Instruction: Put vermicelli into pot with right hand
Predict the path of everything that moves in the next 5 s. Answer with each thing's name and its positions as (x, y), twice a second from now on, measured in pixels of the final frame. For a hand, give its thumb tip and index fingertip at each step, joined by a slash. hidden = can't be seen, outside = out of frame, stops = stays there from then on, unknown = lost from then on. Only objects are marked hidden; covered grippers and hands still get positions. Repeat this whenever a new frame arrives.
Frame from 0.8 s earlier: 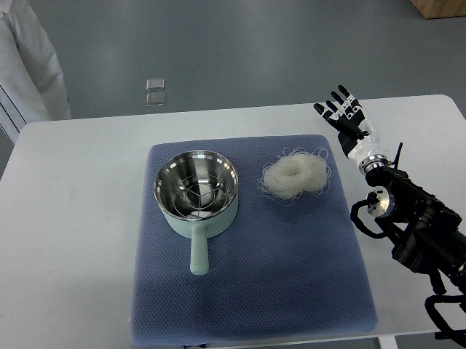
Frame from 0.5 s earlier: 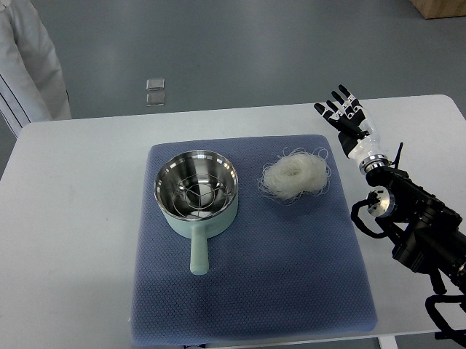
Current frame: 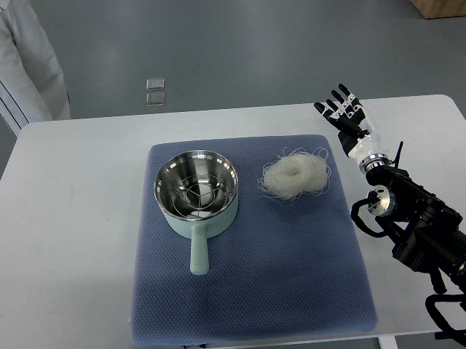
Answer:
white vermicelli bundle: (294, 175) (294, 175) (294, 175) (294, 175) (294, 175) (294, 176) (294, 176) (294, 176) (293, 159) (272, 113) (207, 124)
right robot hand: (316, 105)/(333, 92) (317, 103)/(335, 90) (315, 117)/(320, 98) (312, 142)/(295, 113) (309, 167)/(271, 129) (315, 180)/(271, 146) (319, 189)/(277, 161) (310, 187)/(280, 162) (302, 168)/(281, 144) (279, 122)/(259, 96) (218, 132)/(191, 105)

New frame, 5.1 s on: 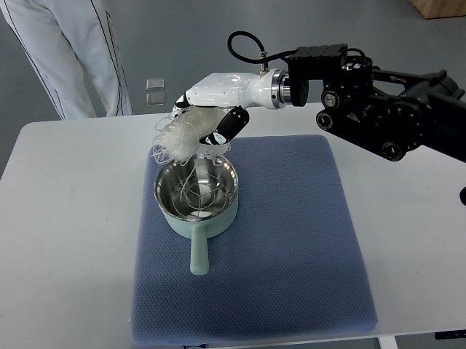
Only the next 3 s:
white vermicelli bundle: (189, 134) (186, 178) (194, 190) stops
right robot hand: (202, 141)/(173, 114) (196, 183)/(168, 158) (207, 191)/(162, 170) (216, 140)/(191, 97) (234, 100)/(227, 44) (281, 103)/(290, 74) (310, 105)/(328, 92)

